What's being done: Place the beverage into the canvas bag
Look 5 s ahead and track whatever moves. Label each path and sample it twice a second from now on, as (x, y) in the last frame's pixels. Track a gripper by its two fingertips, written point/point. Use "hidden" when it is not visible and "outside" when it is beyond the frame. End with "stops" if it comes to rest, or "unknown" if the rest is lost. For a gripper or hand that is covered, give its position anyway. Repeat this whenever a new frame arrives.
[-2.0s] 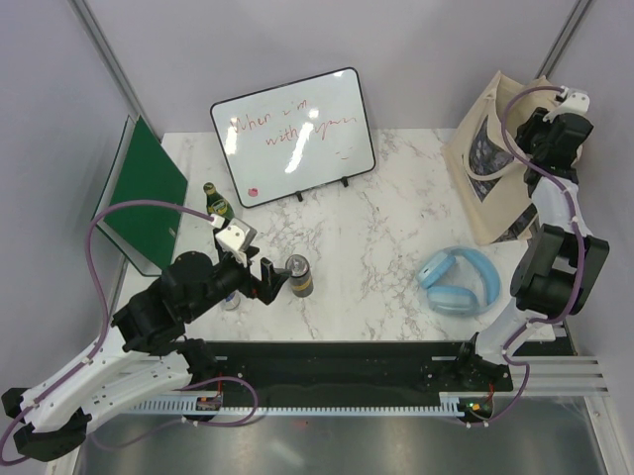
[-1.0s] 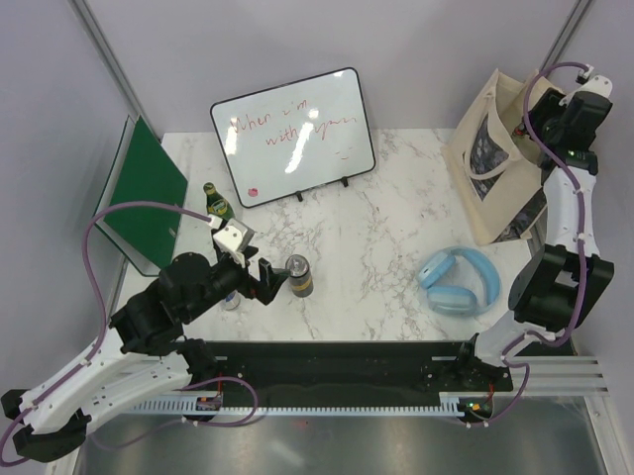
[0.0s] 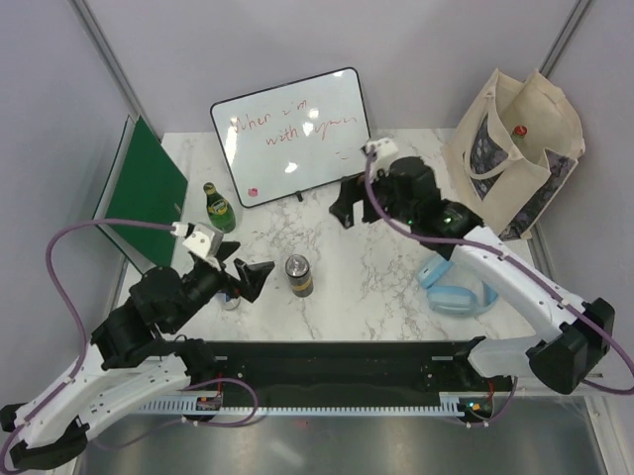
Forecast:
black and yellow can: (299, 275) (299, 275) (299, 275) (299, 275) (317, 263) (410, 151) (513, 99) (537, 120) (536, 140) (541, 147) hidden
robot's left gripper: (241, 243)/(273, 261) (223, 241)/(255, 260) (220, 240)/(252, 257) (221, 240)/(253, 257) (222, 240)/(254, 257) (226, 240)/(258, 257) stops
robot's right gripper: (331, 209)/(360, 196) (285, 274)/(307, 248) (285, 285)/(305, 259) (290, 280)/(303, 263) (304, 266)/(320, 250) (404, 127)/(431, 123) (524, 75)/(556, 81) (554, 95)/(582, 105) (537, 121)/(563, 131) (538, 145)/(561, 155) (528, 147)/(550, 158)

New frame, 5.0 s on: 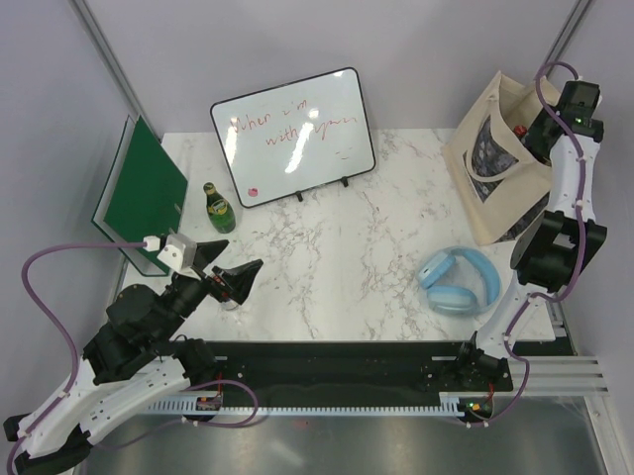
blue and silver can: (224, 291) (224, 291) (224, 291) (224, 291) (224, 291) (224, 291) (224, 291) (224, 291) (224, 291) (224, 291) (242, 267)
robot's left gripper: (229, 240)/(261, 259) (229, 240)/(261, 259) (229, 240)/(261, 259) (229, 240)/(261, 259) (229, 240)/(261, 259) (222, 238)/(256, 248) (207, 275)/(242, 263) (205, 218)/(241, 209) (180, 220)/(213, 220) (148, 227)/(178, 227) (161, 232)/(193, 232)
robot's right gripper: (527, 148)/(549, 159) (522, 156)/(543, 166) (511, 171)/(530, 181) (522, 150)/(545, 163) (529, 98)/(560, 114) (379, 168)/(407, 165) (338, 203)/(363, 196) (264, 273)/(279, 249) (207, 302)/(218, 270) (208, 294)/(219, 265) (211, 290)/(220, 270)

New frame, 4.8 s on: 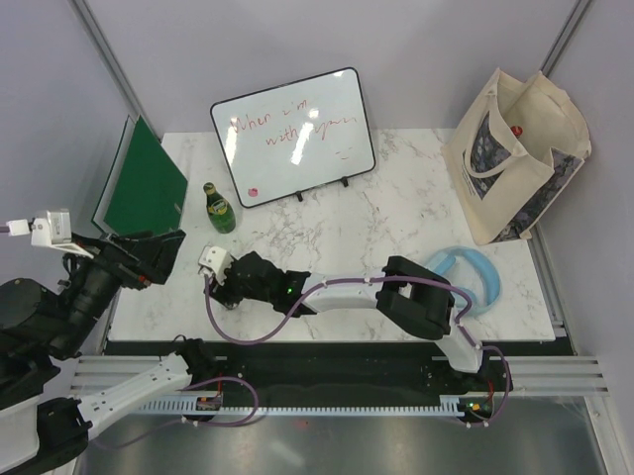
blue and silver can: (224, 291) (284, 214) (423, 107) (511, 84) (517, 101) hidden hidden hidden hidden hidden hidden
robot's left gripper: (152, 230)/(183, 229) (181, 235)/(216, 235) (234, 253)/(270, 261) (243, 252)/(278, 262) stops
robot's right gripper: (209, 292)/(217, 272) (250, 239)/(263, 222) (402, 70)/(429, 65) (528, 41)/(557, 46) (520, 68)/(544, 73) (501, 87)/(522, 93) (501, 84)/(522, 89) (507, 87)/(528, 92) (514, 92)/(535, 98) (520, 106)/(541, 113) (509, 137)/(529, 144)

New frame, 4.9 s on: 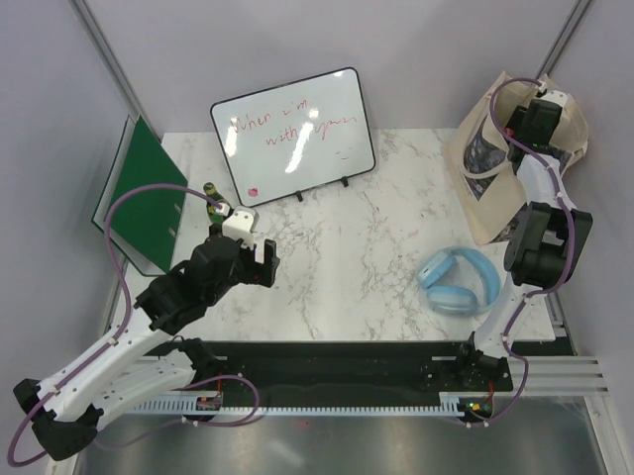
robot's left gripper: (243, 249)/(278, 259) (243, 249)/(277, 259) (242, 248)/(277, 259) (243, 249)/(278, 259) (242, 248)/(277, 259) (239, 247)/(274, 255) (196, 213)/(229, 202) (199, 201)/(228, 192) (201, 191)/(223, 184) (207, 190)/(218, 187) (211, 196)/(222, 193)
robot's right gripper: (510, 137)/(529, 144) (506, 142)/(525, 149) (507, 141)/(526, 149) (516, 124)/(543, 135) (528, 106)/(560, 118) (423, 139)/(455, 141) (393, 189)/(420, 187) (392, 185)/(419, 180) (389, 187)/(416, 183) (388, 189)/(414, 186) (386, 193)/(412, 191)

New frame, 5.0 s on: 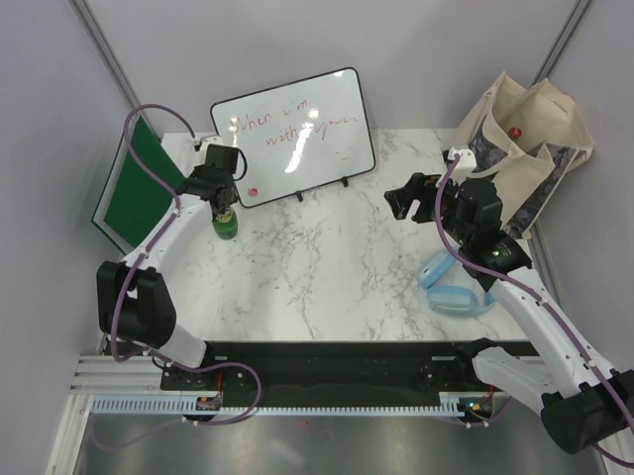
green glass bottle: (223, 217) (271, 246) (312, 255) (316, 255) (316, 255) (315, 255) (314, 255) (314, 255) (313, 255) (319, 253) (347, 229)
robot's left gripper: (212, 198)/(224, 195) (263, 222)/(275, 224) (308, 233)/(319, 237) (306, 218)/(340, 227) (248, 213)/(279, 208) (226, 243)/(259, 238) stops
robot's right gripper: (386, 194)/(412, 191) (383, 205)/(409, 203) (388, 211)/(416, 209) (375, 213)/(401, 207) (314, 248)/(335, 229) (299, 252)/(316, 236) (298, 243)/(310, 232) (299, 243)/(310, 234) (297, 252)/(314, 237) (301, 245)/(312, 236) (335, 220)/(348, 212)

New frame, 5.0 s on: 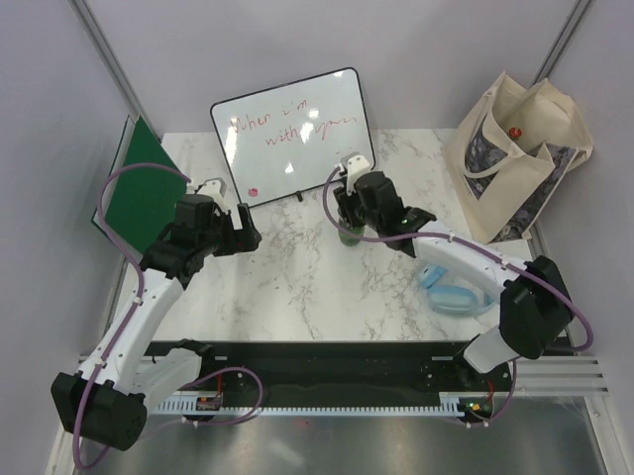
green glass bottle: (351, 224) (421, 151) (509, 107) (538, 112) (528, 110) (527, 101) (519, 111) (520, 124) hidden hidden hidden
robot's right gripper: (342, 209)/(355, 202) (415, 128)/(433, 124) (519, 64)/(540, 65) (549, 65)/(568, 68) (539, 65)/(557, 68) (541, 60)/(557, 62) (528, 76)/(542, 78) (517, 108)/(529, 110) (527, 114)/(539, 116) (521, 118)/(532, 119) (525, 121)/(536, 123)

